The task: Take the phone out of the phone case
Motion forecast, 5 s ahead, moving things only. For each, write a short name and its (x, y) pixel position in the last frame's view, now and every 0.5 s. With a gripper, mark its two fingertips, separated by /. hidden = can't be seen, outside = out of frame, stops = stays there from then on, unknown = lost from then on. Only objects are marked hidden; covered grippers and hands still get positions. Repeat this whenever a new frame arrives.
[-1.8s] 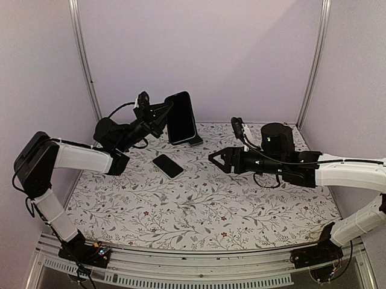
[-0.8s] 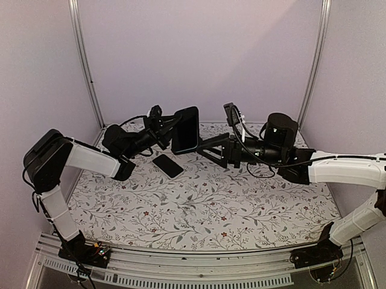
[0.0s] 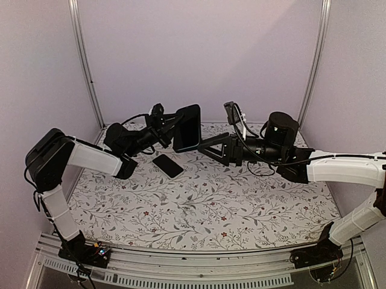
robot's left gripper: (184, 117)/(183, 115) (186, 115)/(184, 114) (186, 116)/(185, 114) (187, 117)/(186, 115) (190, 120)/(188, 118) (191, 123)/(190, 121) (192, 124)/(190, 122) (192, 119)/(190, 117) stops
robot's right gripper: (199, 149)/(200, 145) (198, 148)/(199, 146) (199, 147)/(199, 146) (198, 150)/(199, 149) (197, 154)/(197, 153) (196, 156)/(196, 155) (195, 155)/(195, 153) (194, 154)/(194, 153) (192, 154)/(193, 151) (192, 154)/(192, 152) (189, 152)/(189, 150)

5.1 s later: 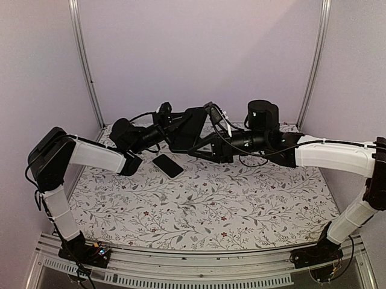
robot's left gripper: (193, 118)/(192, 116) (194, 119)/(193, 117) (194, 120)/(193, 118) (194, 119)/(193, 117) (193, 120)/(192, 117) (191, 121)/(190, 119) (189, 123)/(189, 121) (190, 123)/(189, 121) (188, 119)/(187, 117) (189, 121)/(188, 119) (193, 141)/(193, 133)
robot's right gripper: (188, 152)/(189, 150) (189, 151)/(190, 149) (188, 152)/(189, 149) (187, 150)/(188, 147) (186, 148)/(188, 146) (189, 151)/(191, 149) (190, 154)/(192, 153) (191, 155)/(192, 155) (192, 142)/(195, 144) (193, 142)/(193, 142) (199, 139)/(200, 140)

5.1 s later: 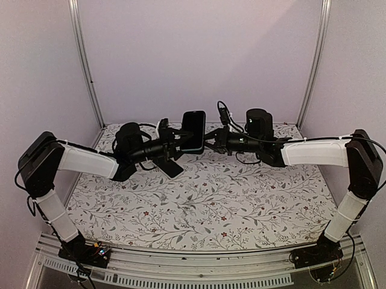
dark teal phone: (193, 131) (195, 134) (197, 137) (199, 137) (200, 140) (199, 143) (199, 146) (200, 149) (202, 152) stops
black phone case: (193, 133) (195, 136) (197, 138) (199, 138) (201, 141) (202, 145) (204, 150) (206, 152) (207, 156) stops
robot's left gripper: (192, 144)/(193, 135) (186, 155)/(191, 143) (179, 154)/(187, 145) (175, 148)/(188, 144) (185, 146)/(201, 147) (188, 143)/(209, 151) (187, 141)/(207, 153) (191, 140)/(208, 153) (198, 145)/(205, 150) (201, 150)/(203, 152) (202, 154)/(204, 155)
robot's right gripper: (200, 139)/(200, 140) (202, 144)/(203, 144) (204, 144)/(205, 144) (205, 144)/(206, 145) (206, 143)/(207, 144) (205, 141)/(206, 142) (204, 141)/(205, 141) (203, 141)/(204, 142) (204, 142)/(205, 143) (208, 150)/(209, 151) (211, 154)/(211, 155)

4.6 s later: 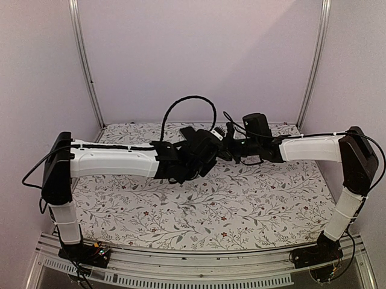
dark teal phone: (204, 157) (203, 153) (201, 149) (191, 144) (163, 140) (139, 138) (130, 139) (129, 143) (130, 145) (132, 151) (134, 155)
black phone case: (208, 159) (208, 155) (210, 152) (218, 154) (238, 155) (244, 160) (245, 164) stops
robot's left gripper: (202, 151)/(203, 152) (201, 154)/(203, 155) (198, 142)/(199, 143) (187, 143)/(189, 143) (159, 140)/(160, 140) (133, 138)/(134, 138) (125, 141)/(126, 141) (125, 145)/(127, 145) (127, 148)/(128, 148) (128, 151)/(130, 151) (131, 162)/(132, 162)
robot's right gripper: (209, 151)/(209, 152) (211, 155)/(212, 155) (213, 156)/(214, 157) (225, 159)/(226, 160) (245, 158)/(246, 158) (250, 165)/(251, 166) (251, 166)/(256, 169) (252, 159)/(266, 165) (254, 153)/(272, 160) (252, 148)/(270, 154) (246, 147)/(264, 153)

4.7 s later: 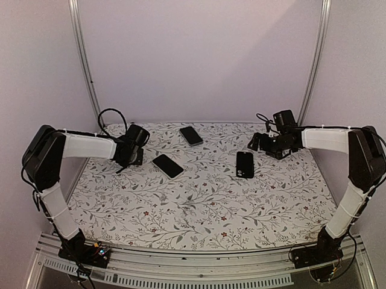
robot's left gripper: (130, 157)/(131, 157) (131, 162)/(133, 162) (133, 163)/(137, 164) (133, 166)/(140, 166) (132, 159)/(145, 161) (133, 151)/(152, 150) (134, 146)/(156, 144) (136, 146)/(157, 143) (131, 144)/(151, 139) (131, 148)/(150, 141) (134, 153)/(151, 143)
robot's right gripper: (248, 146)/(267, 153) (244, 146)/(263, 152) (240, 140)/(258, 146) (234, 143)/(252, 147) (221, 149)/(239, 151) (202, 163)/(221, 160) (190, 174)/(209, 167) (174, 175)/(192, 165) (168, 172)/(185, 160) (166, 179)/(182, 166) (166, 178)/(179, 167)

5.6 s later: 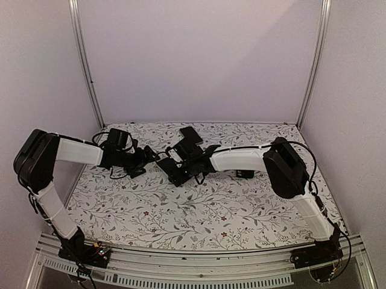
phone in white case: (171, 168) (172, 169) (173, 171) (174, 171) (173, 165) (171, 157) (171, 151) (174, 147) (175, 143) (179, 135) (179, 132)
robot's left gripper: (145, 170)/(159, 158) (157, 173)/(166, 162) (167, 174)/(171, 167) (171, 171)/(172, 170) (170, 165)/(171, 163) (165, 154)/(166, 153) (167, 147)/(168, 146) (170, 142)/(170, 141) (171, 139)/(172, 138) (174, 131)/(174, 130) (175, 128)/(175, 127)
robot's right gripper: (171, 180)/(185, 170) (173, 181)/(187, 174) (173, 179)/(188, 174) (174, 180)/(189, 176) (173, 164)/(192, 158) (185, 152)/(205, 148) (199, 134)/(213, 136) (198, 136)/(206, 139) (199, 138)/(203, 141) (197, 142)/(200, 145) (196, 141)/(196, 143)

